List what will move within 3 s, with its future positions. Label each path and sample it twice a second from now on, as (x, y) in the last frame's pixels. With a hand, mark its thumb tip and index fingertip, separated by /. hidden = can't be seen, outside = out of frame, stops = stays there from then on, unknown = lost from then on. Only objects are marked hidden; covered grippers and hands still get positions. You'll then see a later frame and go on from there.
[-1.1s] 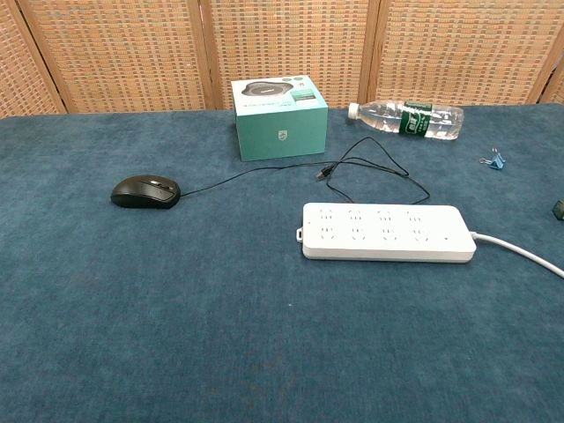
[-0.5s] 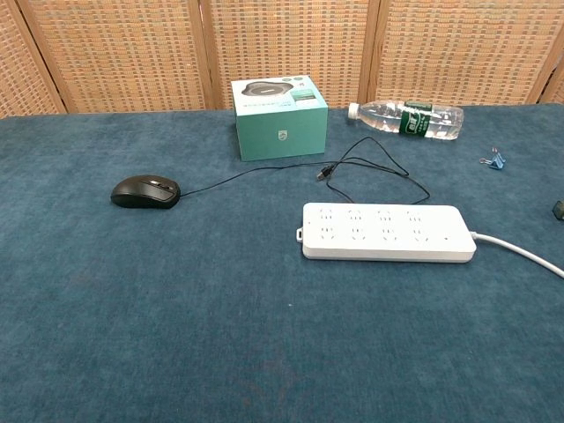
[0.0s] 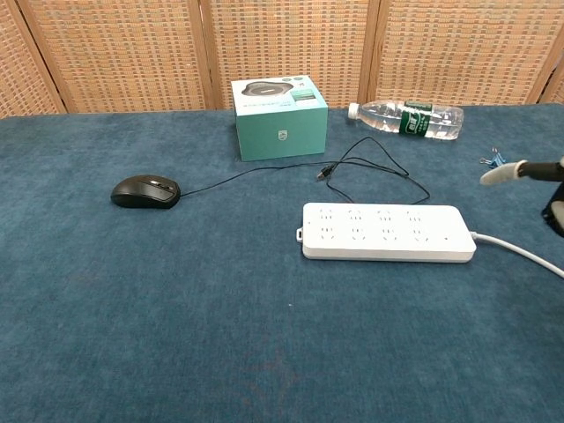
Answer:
five-fingered robot hand: (554, 204)/(482, 181) (489, 217)/(437, 211) (478, 217)/(434, 219) (479, 218)/(438, 222) (478, 221)/(439, 226) (471, 202)/(433, 208) (547, 145)/(500, 96)

